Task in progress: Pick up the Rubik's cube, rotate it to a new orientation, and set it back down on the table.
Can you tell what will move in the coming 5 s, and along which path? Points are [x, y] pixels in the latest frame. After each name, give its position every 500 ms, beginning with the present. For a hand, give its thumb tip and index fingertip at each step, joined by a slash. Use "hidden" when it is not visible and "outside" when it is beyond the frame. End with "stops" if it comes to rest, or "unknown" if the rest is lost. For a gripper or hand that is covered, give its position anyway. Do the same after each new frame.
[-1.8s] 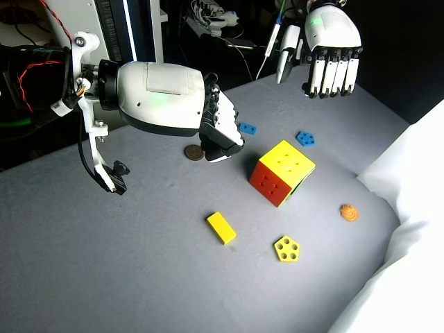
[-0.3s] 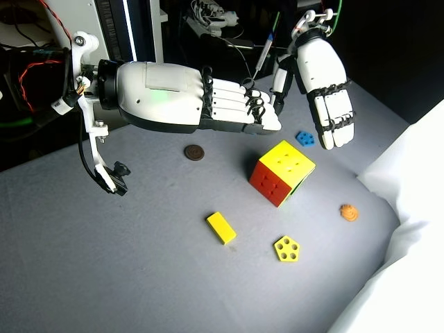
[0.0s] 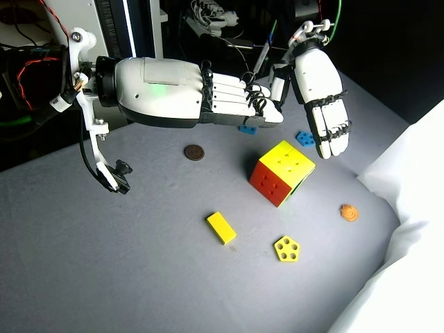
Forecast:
Rubik's cube: [282, 173] [282, 173] [282, 173] [282, 173] [282, 173] [282, 173] [282, 173] [282, 173] [280, 170] [279, 166] [277, 160]
left robot hand: [222, 110]/[272, 99] [221, 111]/[271, 99] [221, 112]/[268, 100] [221, 112]/[268, 100] [221, 112]/[268, 100] [221, 112]/[268, 100] [221, 112]/[268, 100] [221, 112]/[268, 100] [212, 111]/[261, 97] [201, 109]/[252, 94] [198, 117]/[252, 108]
right robot hand: [273, 117]/[325, 157] [266, 132]/[317, 166] [259, 140]/[308, 178] [266, 148]/[313, 185] [269, 153]/[318, 188] [267, 156]/[316, 193] [266, 156]/[315, 193] [266, 157]/[314, 194] [266, 151]/[311, 190] [266, 144]/[308, 184] [265, 135]/[307, 179]

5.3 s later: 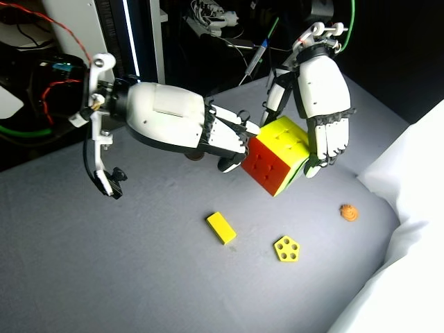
Rubik's cube: [277, 155] [275, 152] [278, 152] [279, 152] [281, 151] [282, 150] [285, 150] [289, 150] [291, 149] [293, 150] [296, 150]
left robot hand: [205, 132]/[259, 132] [212, 133]/[273, 133] [213, 134]/[272, 132] [213, 134]/[270, 133] [213, 135]/[269, 135] [214, 136]/[263, 138] [216, 137]/[259, 139] [221, 138]/[263, 141] [223, 140]/[263, 144] [228, 143]/[265, 145] [235, 145]/[268, 147]
right robot hand: [264, 129]/[308, 176] [261, 126]/[305, 173] [263, 126]/[307, 173] [264, 126]/[309, 173] [264, 127]/[309, 172] [264, 128]/[310, 172] [267, 130]/[314, 172] [271, 131]/[319, 171] [272, 131]/[321, 171] [273, 132]/[324, 172] [276, 131]/[328, 171]

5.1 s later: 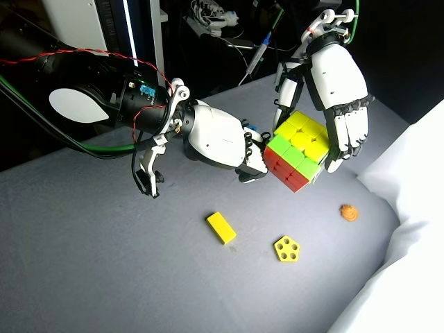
Rubik's cube: [297, 151] [298, 151] [300, 151] [295, 150] [290, 149] [285, 148] [282, 150] [273, 152] [269, 157] [268, 161] [266, 164]
left robot hand: [237, 146]/[268, 147] [239, 146]/[270, 148] [241, 147]/[271, 148] [223, 143]/[262, 146] [206, 139]/[253, 144] [189, 135]/[243, 142] [201, 121]/[257, 128] [212, 114]/[266, 118] stops
right robot hand: [277, 131]/[330, 171] [278, 131]/[331, 171] [279, 132]/[332, 171] [275, 131]/[327, 171] [271, 129]/[322, 171] [267, 128]/[316, 171] [265, 128]/[311, 169] [259, 129]/[300, 170] [258, 134]/[295, 174] [258, 135]/[293, 176] [253, 131]/[302, 179]

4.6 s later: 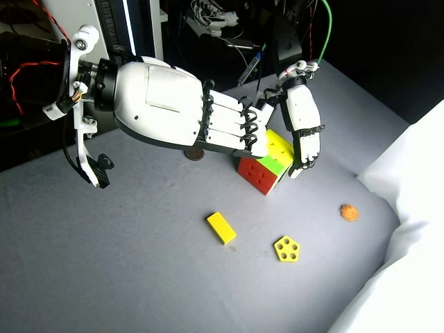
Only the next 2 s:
left robot hand: [212, 114]/[266, 118] [212, 114]/[266, 118] [212, 114]/[264, 118] [212, 114]/[264, 117] [200, 132]/[223, 132]
right robot hand: [257, 135]/[292, 177] [253, 130]/[304, 179] [250, 126]/[312, 176] [257, 115]/[323, 157] [261, 100]/[287, 117]

